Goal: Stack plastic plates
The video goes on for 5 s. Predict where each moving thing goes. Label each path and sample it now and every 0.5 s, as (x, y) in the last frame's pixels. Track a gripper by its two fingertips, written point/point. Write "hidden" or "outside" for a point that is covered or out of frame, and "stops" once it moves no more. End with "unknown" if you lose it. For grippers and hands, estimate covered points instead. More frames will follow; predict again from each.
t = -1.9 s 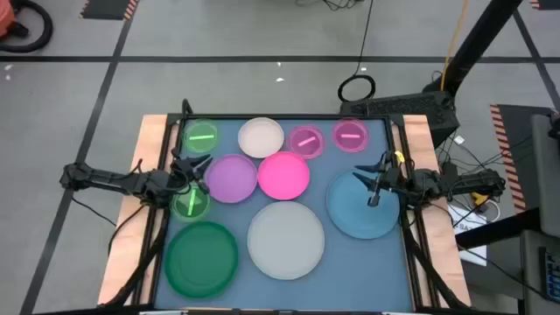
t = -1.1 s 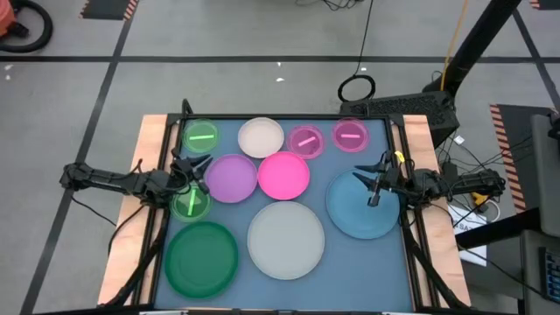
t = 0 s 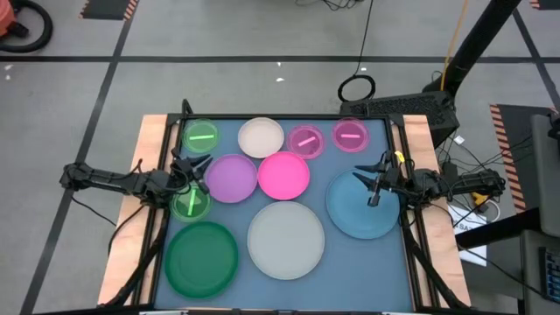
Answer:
robot's left gripper: (211, 156)/(213, 159) (211, 156)/(213, 159) (211, 156)/(213, 159) (211, 154)/(213, 157) (210, 153)/(213, 156) (203, 144)/(205, 147) (197, 141)/(199, 144) stops
robot's right gripper: (353, 174)/(355, 168) (353, 174)/(355, 168) (353, 174)/(355, 169) (355, 170)/(355, 167) (341, 171)/(342, 167) (308, 171)/(309, 167) (277, 177)/(279, 172) (257, 193)/(258, 187) (256, 197)/(257, 191) (301, 205)/(304, 202) (302, 209)/(306, 206)

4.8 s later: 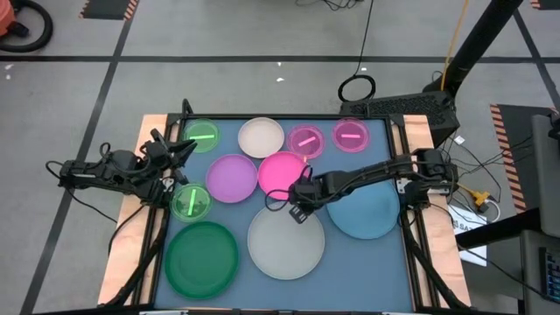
large gray plate: (285, 240) (283, 240) (281, 240) (286, 235) (303, 220) (345, 195) (357, 201) (362, 202) (362, 202) (363, 202) (354, 202)
robot's right gripper: (302, 206)/(306, 203) (301, 211)/(304, 208) (299, 211)/(301, 209) (299, 207)/(299, 207) (323, 187)/(323, 187) (378, 168)/(378, 168) (387, 177)/(389, 177) (378, 173)/(381, 172) (344, 174)/(347, 173) (348, 188)/(349, 187) (344, 190)/(345, 190)

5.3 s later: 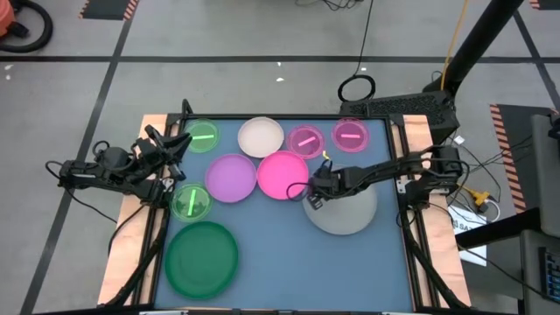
large green plate: (201, 260) (201, 260) (201, 260) (201, 260) (201, 260) (201, 260) (201, 260) (201, 261) (200, 262) (217, 258) (239, 227)
robot's left gripper: (191, 134)/(193, 137) (206, 149)/(207, 152) (232, 188)/(232, 191) (225, 220)/(224, 224) (220, 222)/(219, 226) (222, 218)/(219, 231) (225, 220)/(221, 233) (226, 225)/(222, 238) (226, 230)/(224, 234) (230, 222)/(230, 223) (239, 188)/(239, 189)
robot's right gripper: (320, 192)/(320, 191) (330, 176)/(330, 176) (310, 176)/(310, 176) (311, 185)/(311, 185) stops

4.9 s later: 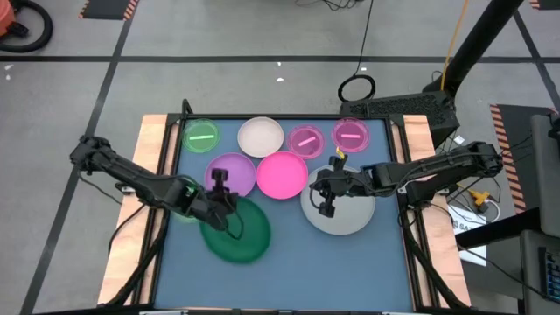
large green plate: (235, 230) (254, 213) (267, 207) (272, 193) (274, 189) (275, 185) (277, 179) (282, 180) (304, 184) (326, 187) (333, 189)
robot's left gripper: (239, 193)/(239, 193) (241, 181)/(241, 182) (249, 173)/(249, 174) (249, 162)/(249, 162) (251, 160)/(251, 161) (249, 155)/(249, 156) (252, 153)/(252, 153) (254, 153)/(256, 157) (254, 146)/(260, 161) (252, 143)/(258, 159) (247, 150)/(253, 165)
robot's right gripper: (309, 186)/(309, 186) (304, 184)/(304, 184) (305, 181)/(305, 181) (306, 173)/(307, 171) (303, 172)/(310, 162) (304, 169)/(310, 161) (303, 166)/(309, 158) (306, 161)/(306, 160) (314, 167)/(314, 167) (348, 161)/(348, 161) (354, 165)/(354, 165)

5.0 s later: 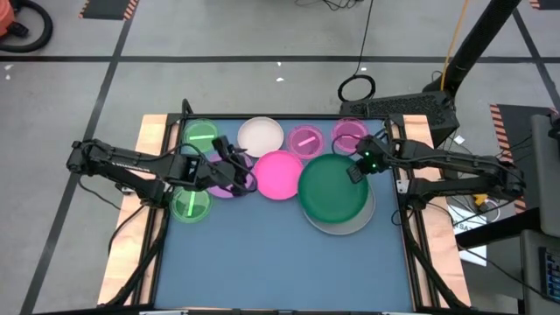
bright pink plate: (279, 175) (278, 176) (278, 176) (278, 177) (278, 177) (278, 178) (276, 179) (274, 184) stops
robot's left gripper: (247, 150)/(253, 165) (248, 155)/(253, 171) (248, 175)/(249, 191) (259, 184)/(259, 200) (268, 192)/(268, 206) (269, 196)/(269, 205) (269, 199)/(269, 199) (268, 207)/(268, 208) stops
robot's right gripper: (354, 165)/(354, 165) (354, 165)/(356, 164) (341, 161)/(344, 159) (322, 160)/(324, 156) (320, 168)/(321, 164) (320, 168)/(322, 164) (319, 169)/(321, 165) (298, 186)/(299, 179) (283, 203)/(283, 191) (280, 202)/(279, 194) (281, 204)/(281, 203)

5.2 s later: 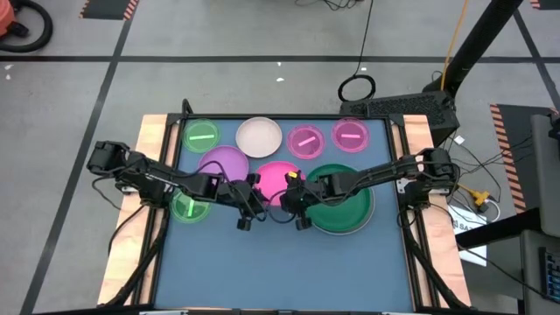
bright pink plate: (280, 184) (311, 164) (329, 179) (322, 181) (332, 185) (337, 195) stops
purple plate: (223, 169) (223, 169) (223, 169) (223, 169) (223, 169) (223, 169) (223, 169) (223, 169) (224, 166) (234, 168) (252, 174)
small white plate: (258, 137) (258, 137) (258, 137) (258, 137) (258, 137) (258, 137) (258, 137) (258, 137) (260, 137) (269, 137) (281, 137)
translucent pink saucer: (305, 142) (305, 142) (305, 142) (305, 142) (305, 142) (305, 142) (305, 142) (305, 142) (305, 142) (313, 142) (325, 144)
translucent pink saucer: (350, 136) (350, 136) (350, 136) (350, 136) (350, 136) (350, 136) (350, 136) (350, 136) (350, 136) (357, 136) (367, 136)
robot's left gripper: (270, 204)/(269, 212) (275, 191)/(272, 204) (274, 187)/(272, 200) (270, 188)/(268, 200) (269, 188)/(268, 200) (269, 188)/(268, 200) (253, 189)/(252, 201) (235, 183)/(236, 194) (234, 181)/(235, 187) (237, 188)/(237, 189) (248, 199)/(248, 200)
robot's right gripper: (280, 203)/(280, 202) (305, 186)/(305, 186) (317, 195)/(318, 194) (320, 205)/(322, 201) (329, 209)/(331, 206) (335, 223)/(338, 218) (334, 215)/(336, 210) (324, 196)/(326, 191) (319, 194)/(322, 189) (318, 195)/(320, 189) (303, 203)/(304, 197)

